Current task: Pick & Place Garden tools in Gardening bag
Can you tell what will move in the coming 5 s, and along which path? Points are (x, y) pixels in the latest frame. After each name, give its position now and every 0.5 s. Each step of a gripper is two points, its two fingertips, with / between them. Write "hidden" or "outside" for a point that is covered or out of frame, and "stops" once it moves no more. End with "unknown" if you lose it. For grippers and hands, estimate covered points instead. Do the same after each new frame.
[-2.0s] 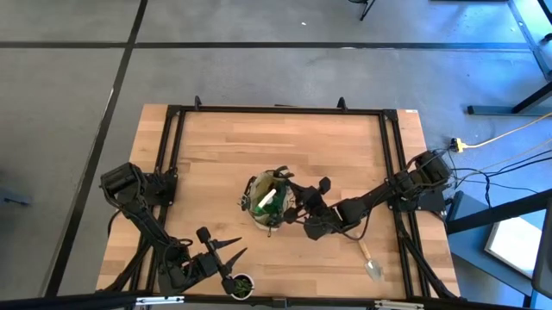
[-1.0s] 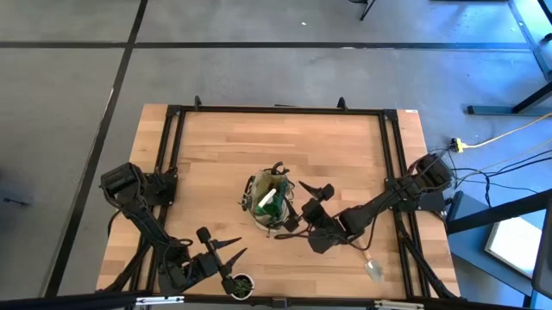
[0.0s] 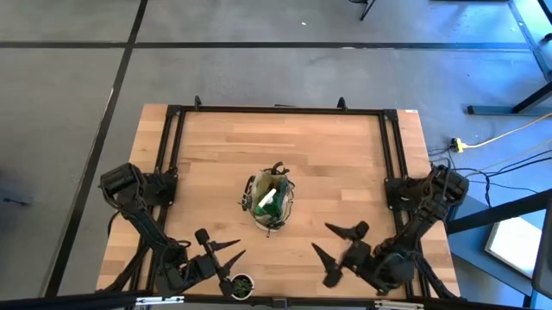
small trowel with wooden handle: hidden (370, 260) (370, 260) (370, 260) (370, 260) hidden (366, 259) (344, 260) (304, 262) (294, 268) (293, 267)
robot's left gripper: (240, 241)/(245, 250) (240, 241)/(245, 250) (240, 241)/(245, 250) (240, 242)/(244, 251) (240, 242)/(244, 251) (240, 241)/(245, 250) (241, 241)/(246, 250) (245, 249)/(249, 259) (255, 283)/(256, 294) (269, 269)/(270, 272) (269, 253)/(270, 256)
robot's right gripper: (313, 242)/(325, 223) (325, 286)/(330, 264) (322, 284)/(328, 268) (355, 271)/(367, 260) (365, 261)/(378, 254) (360, 255)/(374, 250) (360, 253)/(363, 252) (339, 261)/(342, 259) (301, 262)/(302, 259) (285, 267)/(286, 263) (291, 272)/(292, 269)

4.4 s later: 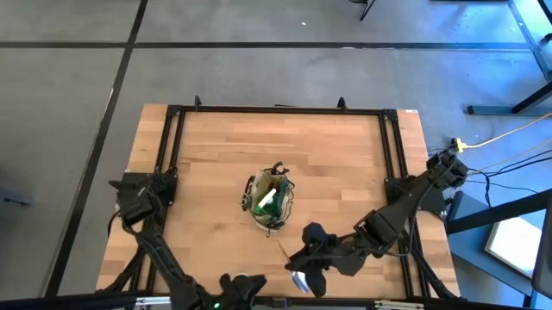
small trowel with wooden handle: (294, 269) (293, 268) (292, 266) (291, 265) (289, 259) (288, 254) (287, 255) (287, 275) hidden hidden hidden
robot's left gripper: (264, 277)/(266, 280) (270, 258)/(271, 260) (274, 252)/(273, 253) (276, 239)/(275, 240) (271, 250)/(270, 250) (278, 236)/(275, 236) (282, 225)/(279, 225) (276, 235)/(276, 236) (271, 283)/(270, 287) (223, 308)/outside (254, 289)/(251, 294)
robot's right gripper: (286, 266)/(287, 262) (291, 271)/(292, 268) (288, 268)/(289, 265) (283, 258)/(284, 256) (281, 247)/(282, 244) (281, 248)/(283, 245) (281, 247)/(282, 244) (277, 254)/(278, 243) (283, 260)/(277, 239) (287, 267)/(284, 247) (283, 276)/(279, 256)

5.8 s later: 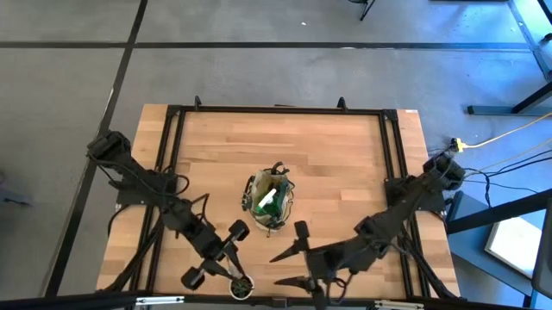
small trowel with wooden handle: (235, 272) (237, 270) (239, 268) (239, 267) (240, 266) (242, 264) (253, 259) (246, 265) (248, 263) stops
robot's left gripper: (243, 277)/(240, 282) (236, 283)/(231, 286) (244, 278)/(240, 281) (244, 278)/(240, 281) (247, 277)/(242, 280) (248, 276)/(244, 279) (257, 269)/(253, 272) (250, 274)/(246, 278) (253, 272)/(249, 276) stops
robot's right gripper: (275, 282)/(270, 262) (260, 285)/(253, 265) (252, 283)/(245, 264) (252, 284)/(245, 264) (246, 274)/(240, 256) (245, 273)/(240, 255) (244, 269)/(241, 251) (250, 278)/(245, 259) (249, 276)/(244, 257) (248, 273)/(244, 258) (247, 270)/(245, 260)

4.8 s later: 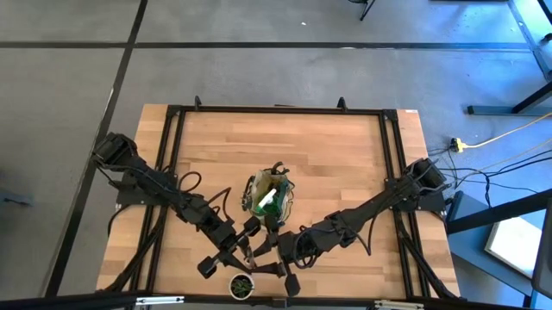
small trowel with wooden handle: (251, 259) (251, 259) (252, 256) (255, 246) (261, 234) (268, 229) (275, 225) (285, 212) (293, 211) (297, 228) (301, 233)
robot's left gripper: (255, 270)/(251, 273) (256, 268)/(253, 272) (257, 268)/(253, 272) (269, 251)/(262, 262) (264, 233)/(262, 246) (257, 226)/(255, 239) stops
robot's right gripper: (247, 271)/(245, 260) (247, 270)/(245, 261) (246, 266)/(245, 261) (248, 252)/(248, 247) (251, 240)/(252, 235) (267, 230)/(269, 226) (273, 225)/(275, 221) (283, 214)/(286, 210) (294, 206)/(296, 203) (299, 235)/(301, 231) (298, 247)/(299, 243)

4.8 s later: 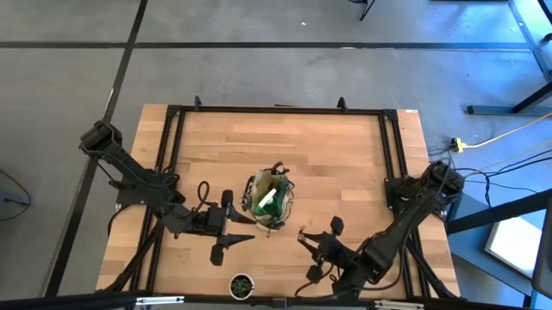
small trowel with wooden handle: (301, 234) (300, 232) (299, 230) (298, 228) (285, 202) (284, 202) (287, 205) stops
robot's right gripper: (299, 239)/(301, 235) (294, 251)/(296, 247) (285, 249)/(286, 244) (293, 232)/(294, 228) (280, 202)/(281, 199) (280, 203)/(282, 200) (283, 206)/(284, 202) (287, 202)/(288, 199) (288, 202)/(290, 199) (285, 200)/(287, 197) (286, 206)/(288, 203)

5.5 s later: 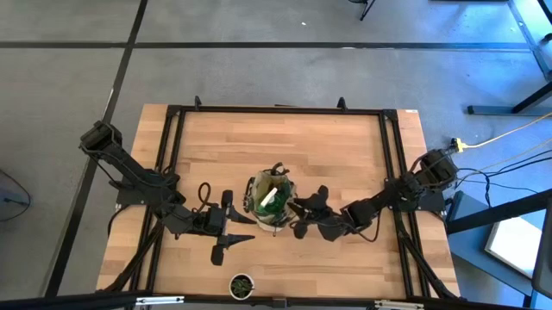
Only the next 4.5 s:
small trowel with wooden handle: (291, 202) (289, 204) (287, 205) (285, 205) (285, 205) (286, 205) (286, 204) (280, 207) stops
robot's right gripper: (288, 202)/(290, 199) (291, 201)/(293, 198) (283, 206)/(285, 204) (282, 206)/(285, 202) (280, 208)/(286, 200) (283, 206)/(285, 203) (285, 203)/(286, 202) (278, 209)/(280, 206) (274, 213)/(282, 204) (278, 212)/(285, 203)

